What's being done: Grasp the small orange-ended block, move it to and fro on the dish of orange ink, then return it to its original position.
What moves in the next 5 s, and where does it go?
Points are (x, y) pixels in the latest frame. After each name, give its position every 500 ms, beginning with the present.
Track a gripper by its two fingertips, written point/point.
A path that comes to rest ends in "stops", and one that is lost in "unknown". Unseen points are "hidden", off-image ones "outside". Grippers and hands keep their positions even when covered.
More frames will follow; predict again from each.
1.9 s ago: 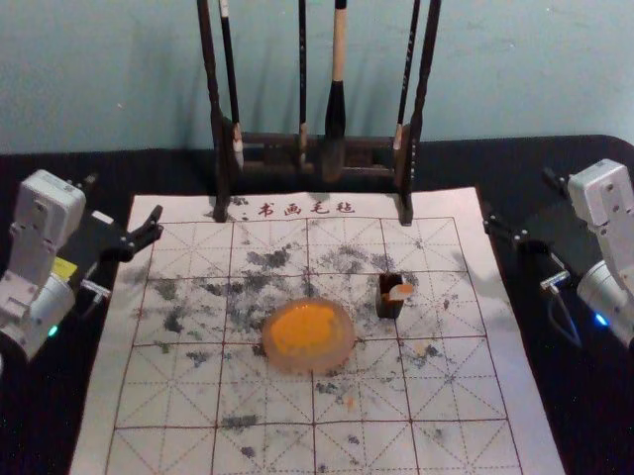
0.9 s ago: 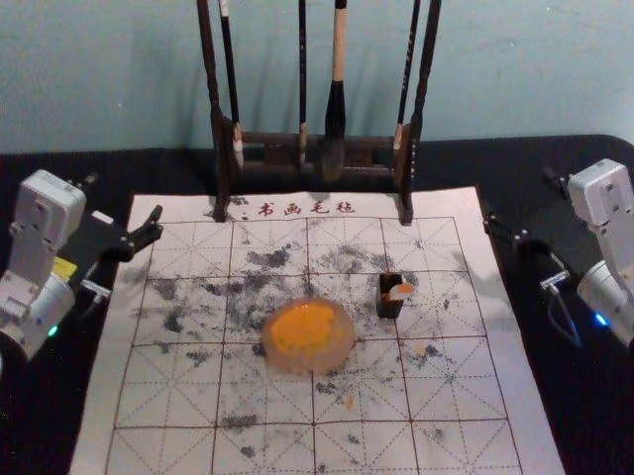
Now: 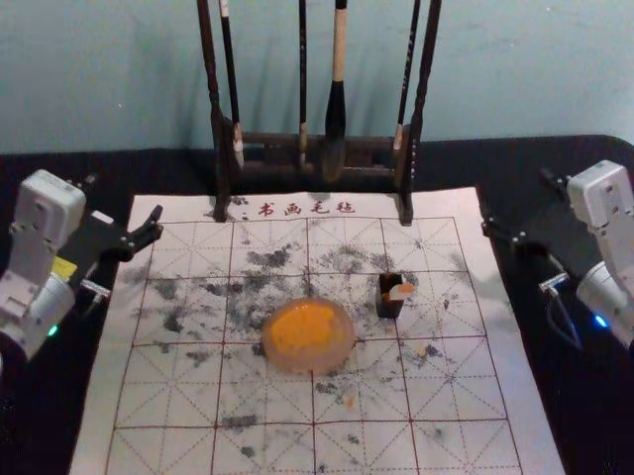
small orange-ended block: (396, 295) (396, 295) (396, 295) (396, 295) (396, 295) (396, 295) (396, 295) (397, 290) (398, 286) (398, 281) (373, 287)
robot's right gripper: (485, 203)/(542, 171) (448, 254)/(493, 207) (418, 326)/(442, 262) (392, 314)/(410, 252) (382, 313)/(397, 252) (380, 313)/(395, 252) (381, 305)/(393, 258) (386, 290)/(391, 272) (389, 286)/(391, 277) (388, 272)/(391, 262) (390, 255)/(392, 245)

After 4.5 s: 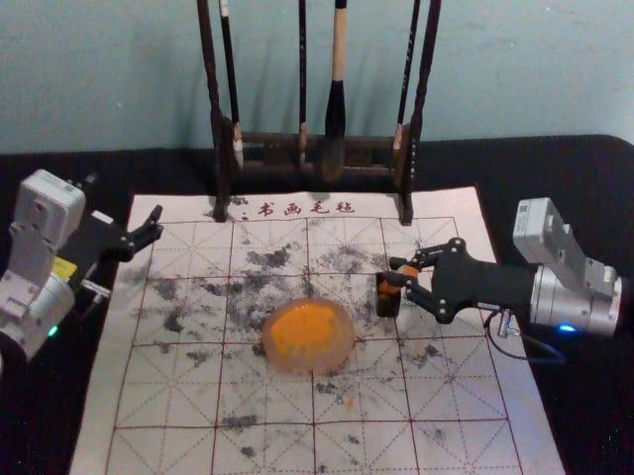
small orange-ended block: (398, 281) (373, 287) (348, 293) (323, 299) (312, 294) (304, 294) (308, 296) (316, 295) (324, 303) (322, 318) (310, 324)
robot's right gripper: (388, 272)/(391, 262) (390, 255)/(392, 245) (341, 258)/(343, 248) (309, 291)/(310, 282) (297, 283)/(299, 274) (290, 283)/(291, 274) (293, 287)/(294, 278) (301, 285)/(303, 275) (310, 293)/(311, 284) (311, 308)/(311, 299) (297, 318)/(297, 308)

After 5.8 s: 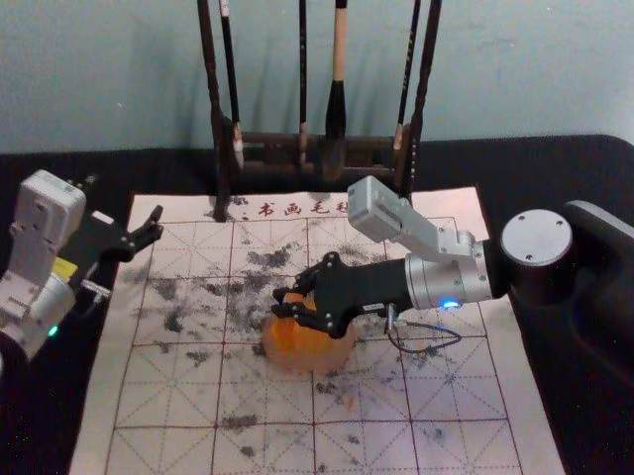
small orange-ended block: (288, 314) (296, 303) (310, 298) (322, 302) (328, 314) (313, 327) (306, 316) (300, 305) (309, 298) (321, 296) (328, 301)
robot's right gripper: (273, 305)/(274, 295) (281, 293)/(282, 283) (294, 288)/(296, 279) (309, 291)/(310, 281) (313, 303)/(314, 294) (299, 317)/(299, 307) (282, 313)/(282, 303) (281, 297)/(283, 287) (295, 285)/(296, 276) (307, 286)/(308, 277) (314, 290)/(316, 281)

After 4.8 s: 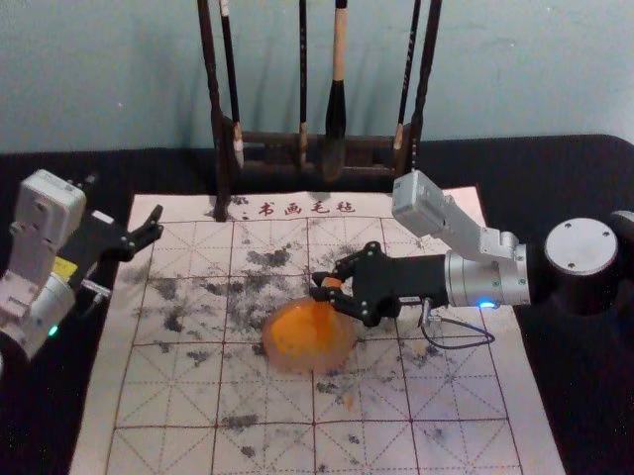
small orange-ended block: (326, 298) (330, 307) (317, 314) (305, 320) (301, 314) (299, 305) (304, 295) (318, 283) (333, 270) (354, 266) (380, 268)
robot's right gripper: (311, 288)/(313, 278) (316, 298)/(317, 289) (306, 311)/(307, 302) (291, 314)/(292, 304) (278, 307)/(279, 298) (279, 296)/(280, 287) (288, 287)/(290, 278) (297, 281)/(298, 272) (310, 264)/(312, 254) (359, 249)/(361, 238) (392, 252)/(394, 243)

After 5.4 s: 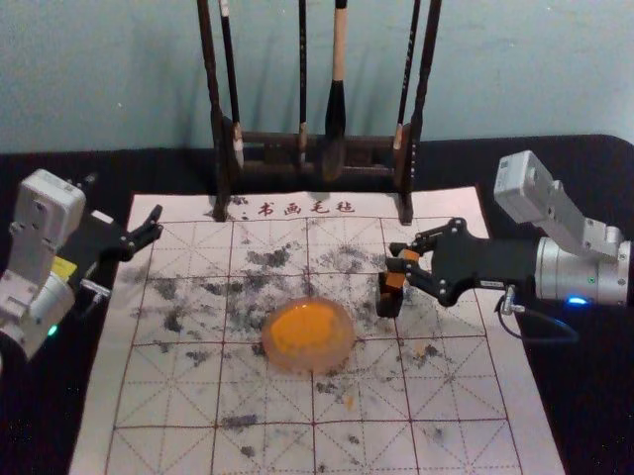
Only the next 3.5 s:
small orange-ended block: (401, 269) (397, 273) (396, 281) (396, 284) (396, 289) (396, 295) stops
robot's right gripper: (388, 258)/(391, 249) (384, 262)/(387, 253) (382, 271)/(384, 262) (381, 275)/(384, 267) (379, 278)/(383, 263) (373, 291)/(385, 250) (370, 291)/(389, 233) (410, 233)/(455, 194)

